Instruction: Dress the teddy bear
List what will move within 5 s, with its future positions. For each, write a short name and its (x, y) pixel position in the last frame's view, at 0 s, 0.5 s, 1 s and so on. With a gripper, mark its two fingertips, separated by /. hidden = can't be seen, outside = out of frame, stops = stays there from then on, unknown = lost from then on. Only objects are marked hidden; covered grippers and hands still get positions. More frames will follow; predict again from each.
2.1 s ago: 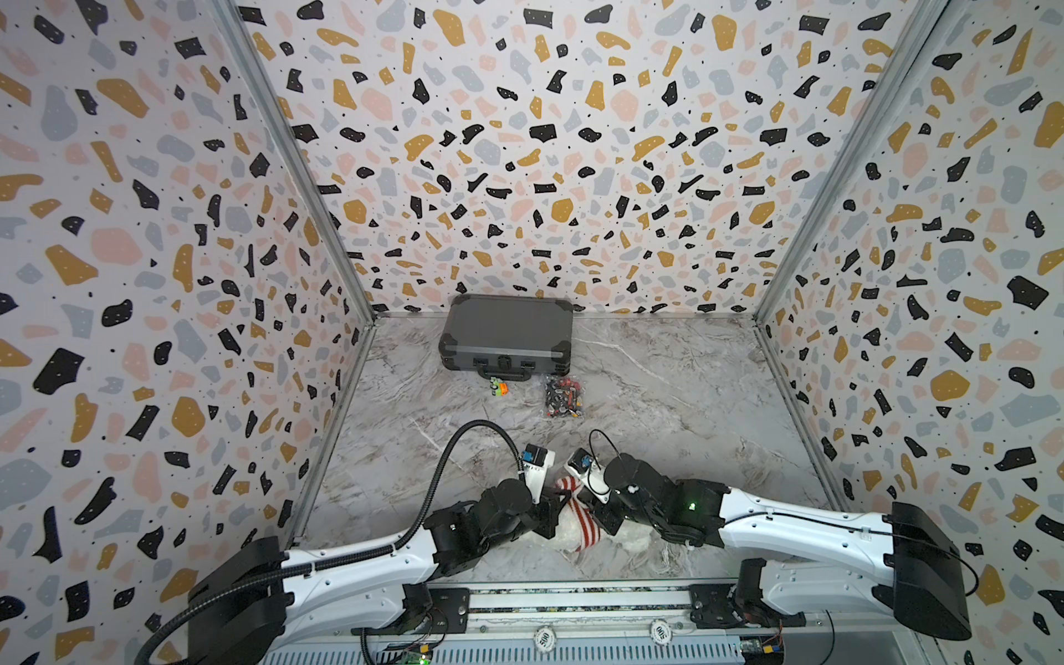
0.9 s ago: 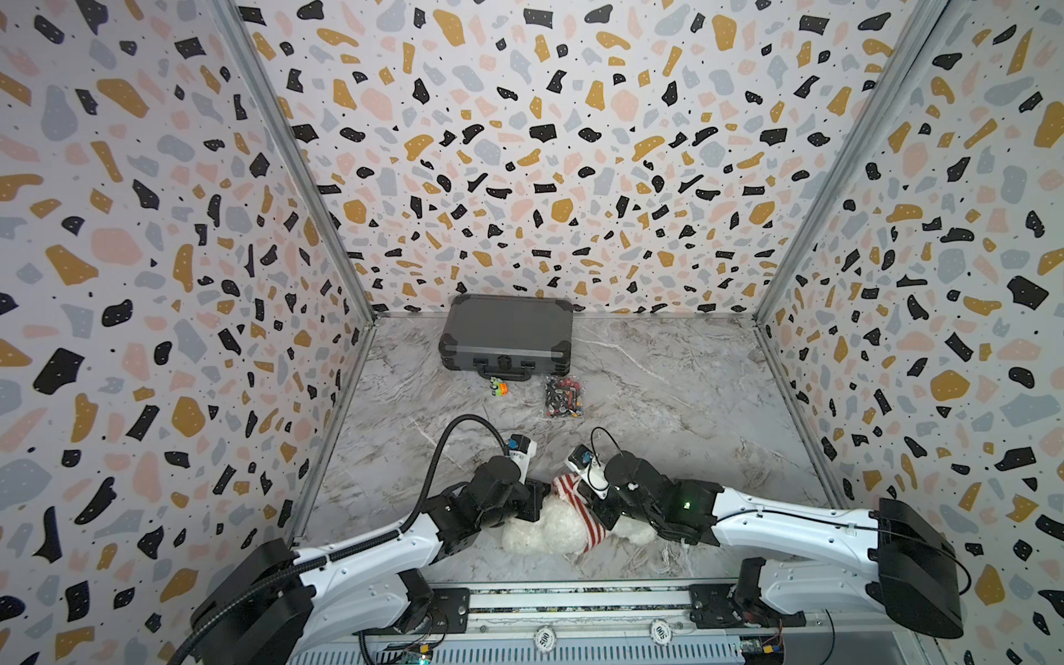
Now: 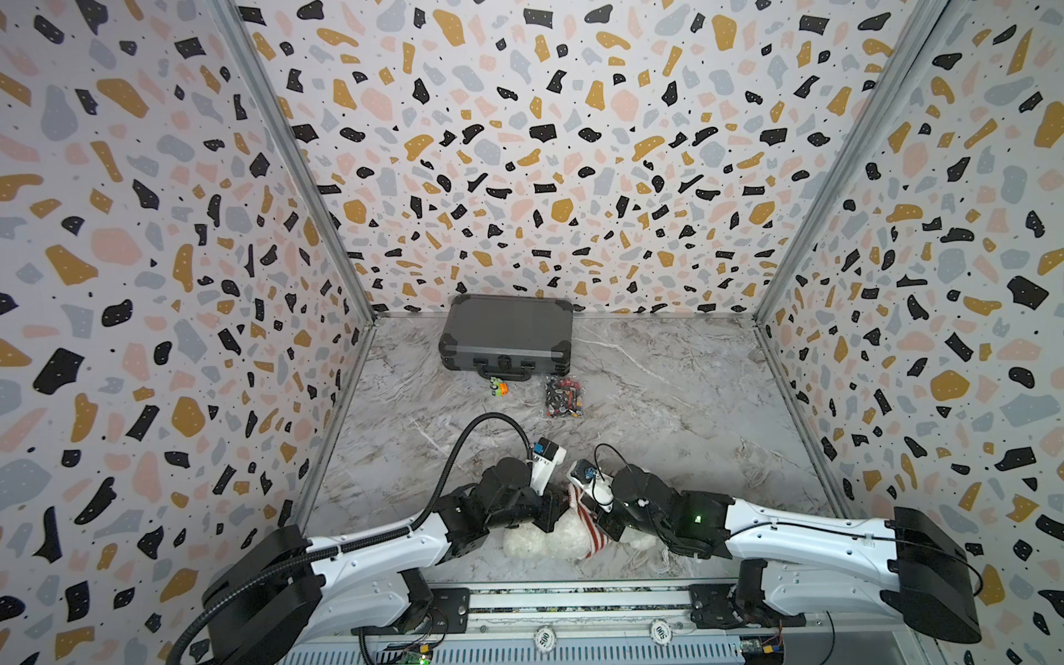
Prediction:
white teddy bear: (577, 525) (580, 522) (588, 514) (590, 507) (593, 506) (595, 506) (597, 510) (597, 523) (589, 520) (579, 511) (570, 504)
red and white striped sweater: (588, 519) (590, 520) (593, 510) (597, 504) (597, 502) (598, 500) (595, 504) (586, 518) (583, 515) (583, 505) (583, 497)
robot's left gripper: (580, 500)/(580, 500) (581, 507)/(581, 507) (581, 501)/(582, 502) (570, 485)/(579, 490) (581, 483)/(587, 486) (586, 485)/(586, 485) (558, 473)/(558, 473) (550, 475)/(550, 475) stops
robot's right gripper: (577, 502)/(583, 492) (581, 504)/(582, 502) (588, 495)/(588, 494) (594, 489)/(595, 488) (593, 488)/(593, 487) (593, 487)/(593, 487) (603, 494)/(603, 493) (597, 520)/(597, 519) (588, 507)/(588, 506) (580, 502)/(592, 478) (562, 472)/(571, 452)

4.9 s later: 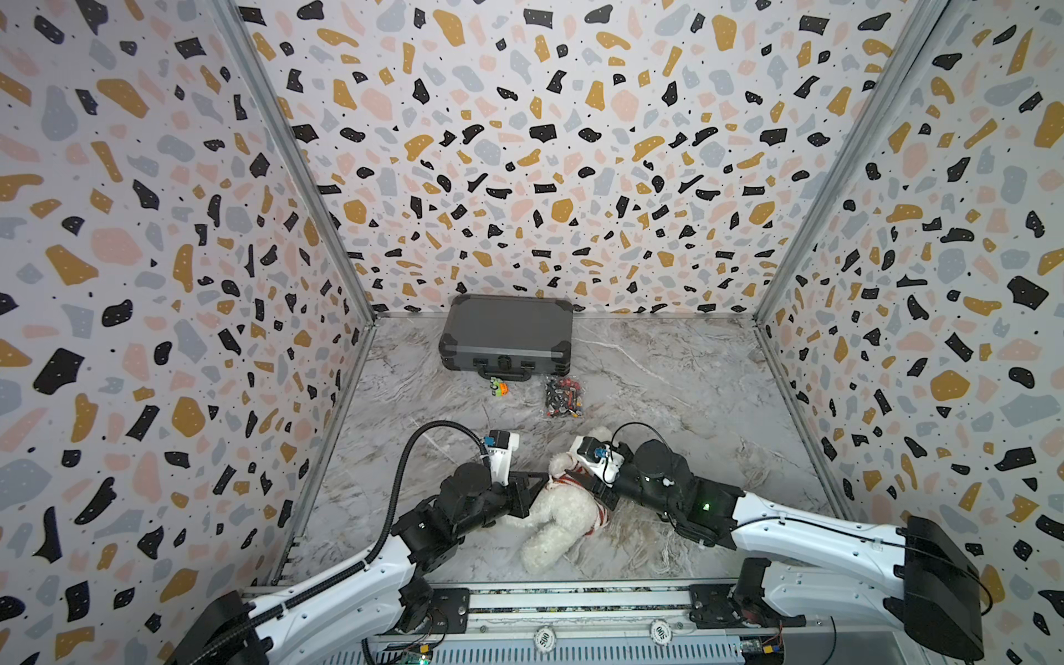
white teddy bear: (570, 504) (569, 504) (570, 495) (575, 471) (585, 488) (595, 511) (599, 523) (592, 512) (600, 511) stops
red and white striped sweater: (583, 497) (583, 496) (581, 489) (574, 473) (585, 489) (598, 509) stops
robot's left gripper: (548, 477)/(548, 477) (551, 479)/(551, 479) (550, 478)/(550, 478) (548, 474)/(548, 474) (561, 485)/(561, 485) (590, 510)/(590, 510) (585, 502)/(598, 510) (556, 472)/(569, 475) (577, 492)/(586, 495) (578, 502)/(589, 505) (580, 503)/(591, 506)
robot's right gripper: (565, 471)/(576, 451) (550, 475)/(555, 458) (563, 457)/(563, 457) (566, 446)/(566, 445) (594, 480)/(599, 470) (616, 490)/(630, 472) (611, 498)/(626, 486) (578, 461)/(591, 449) (597, 482)/(608, 468) (600, 519)/(600, 519) (604, 531)/(610, 524)

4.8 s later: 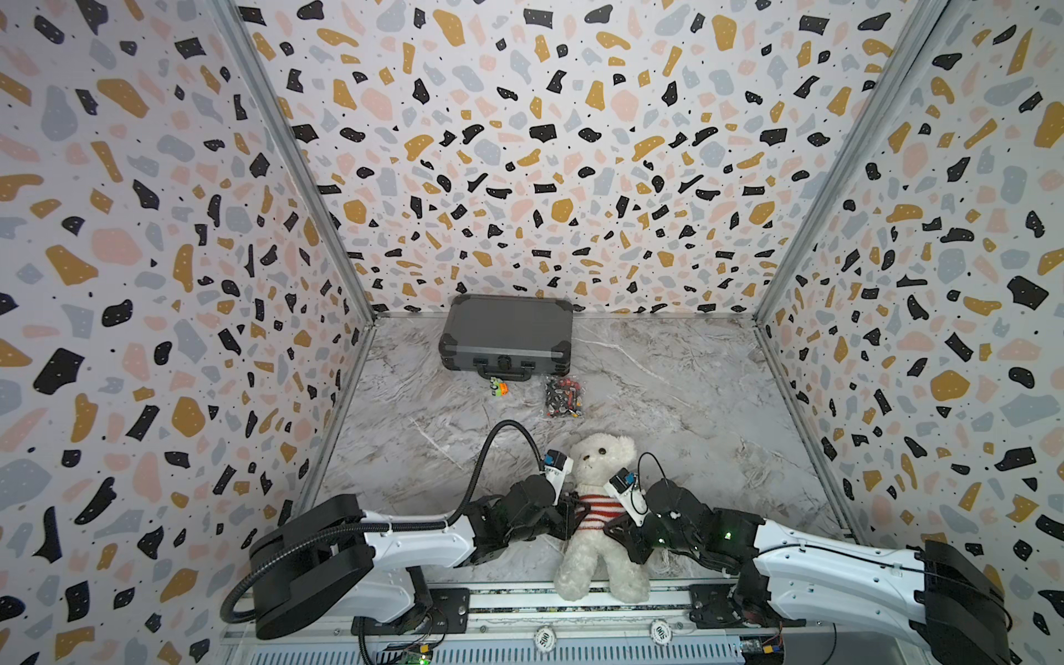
white teddy bear: (600, 517) (602, 512) (603, 512) (586, 504) (579, 498) (578, 496) (578, 495) (578, 494) (577, 490) (574, 481) (567, 462)
red and white striped sweater: (600, 514) (600, 505) (604, 505) (591, 496) (584, 492) (579, 488) (574, 485) (572, 486) (571, 485) (569, 480) (572, 460)
robot's left gripper: (579, 503)/(589, 507) (576, 500)/(587, 504) (579, 496)/(590, 500) (567, 488)/(578, 490) (548, 471)/(562, 475) (577, 467)/(604, 479) (605, 485)/(637, 505) (601, 488)/(630, 512) (595, 493)/(609, 509) (588, 488)/(591, 490) (562, 449)/(565, 450)
robot's right gripper: (604, 532)/(605, 531) (614, 501)/(629, 491) (622, 509)/(640, 502) (605, 507)/(619, 500) (608, 476)/(624, 470) (642, 448)/(669, 444) (657, 449)/(684, 450) (664, 447)/(691, 448) (664, 447)/(691, 449) (661, 450)/(685, 449) (622, 492)/(634, 464)

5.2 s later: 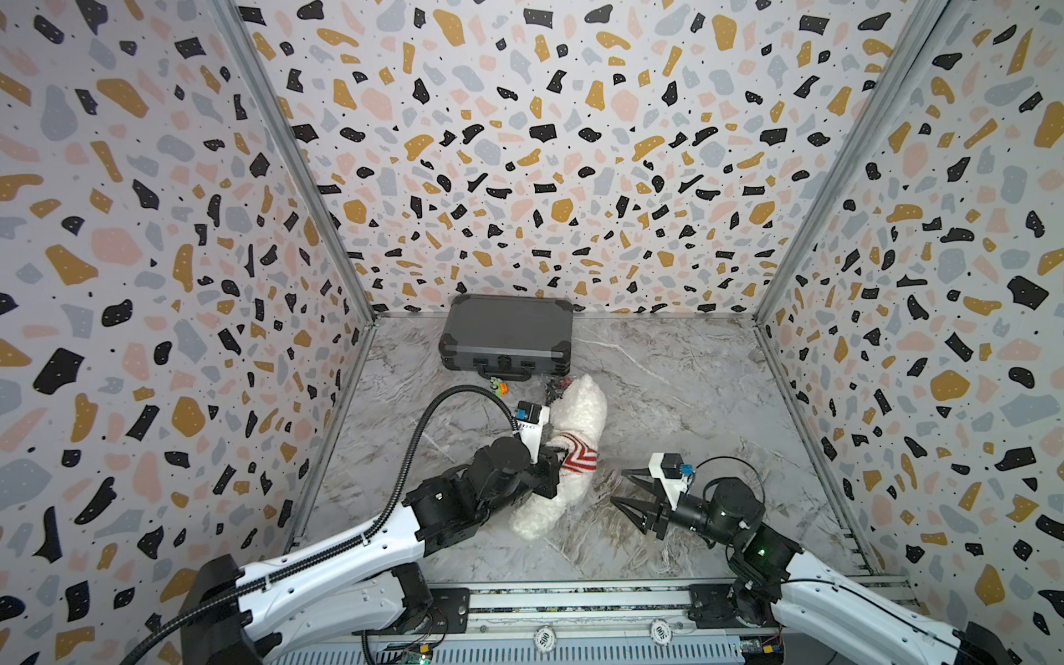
white teddy bear: (564, 456) (572, 457) (574, 456) (572, 468) (552, 473) (549, 475) (553, 475) (552, 475) (544, 488) (526, 462) (513, 460)
red and white striped sweater: (574, 452) (580, 454) (582, 453) (576, 465) (560, 470) (556, 470) (558, 470) (557, 470) (554, 477) (535, 456) (522, 454)
robot's left gripper: (563, 449)/(566, 449) (574, 452)/(576, 452) (574, 450)/(575, 450) (553, 451)/(555, 451) (548, 465)/(550, 465) (551, 465)/(553, 465) (554, 467)/(555, 467) (553, 468)/(555, 469) (546, 470)/(548, 470) (529, 456)/(532, 456) (503, 443)/(506, 443)
robot's right gripper: (612, 497)/(621, 474) (602, 480)/(611, 467) (603, 473)/(603, 473) (608, 493)/(608, 493) (590, 510)/(594, 494) (579, 492)/(588, 476) (567, 482)/(573, 472) (569, 482)/(569, 482) (566, 503)/(567, 498) (577, 482)/(591, 456) (604, 462)/(625, 441)

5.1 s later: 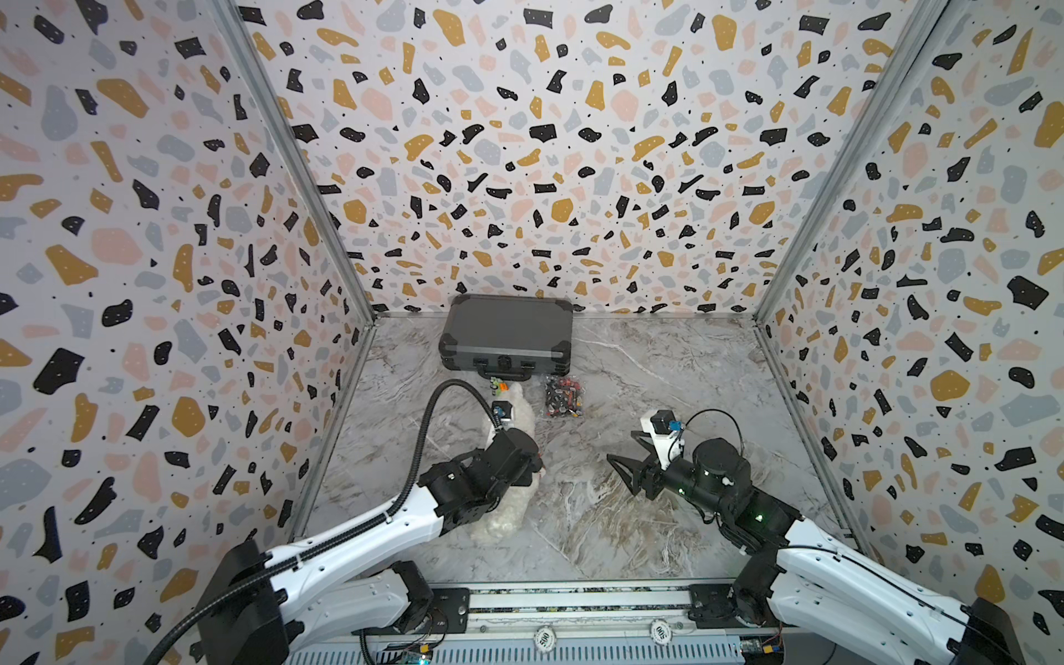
white teddy bear: (510, 462) (537, 468) stops
red and white striped sweater: (519, 456) (541, 460) stops
robot's left gripper: (515, 449)/(518, 449) (535, 448)/(561, 448) (530, 440)/(564, 442) (494, 425)/(539, 426) (422, 418)/(469, 405) (409, 426)/(456, 415) (391, 452)/(439, 437) (384, 447)/(430, 430) (384, 437)/(429, 422) (392, 429)/(436, 416) (391, 422)/(435, 409)
robot's right gripper: (608, 456)/(629, 436) (623, 444)/(648, 429) (643, 429)/(673, 419) (663, 420)/(701, 417) (699, 414)/(742, 423) (713, 417)/(758, 426) (708, 429)/(752, 435) (703, 431)/(746, 437) (703, 418)/(745, 423) (701, 403)/(742, 408) (698, 405)/(739, 409)

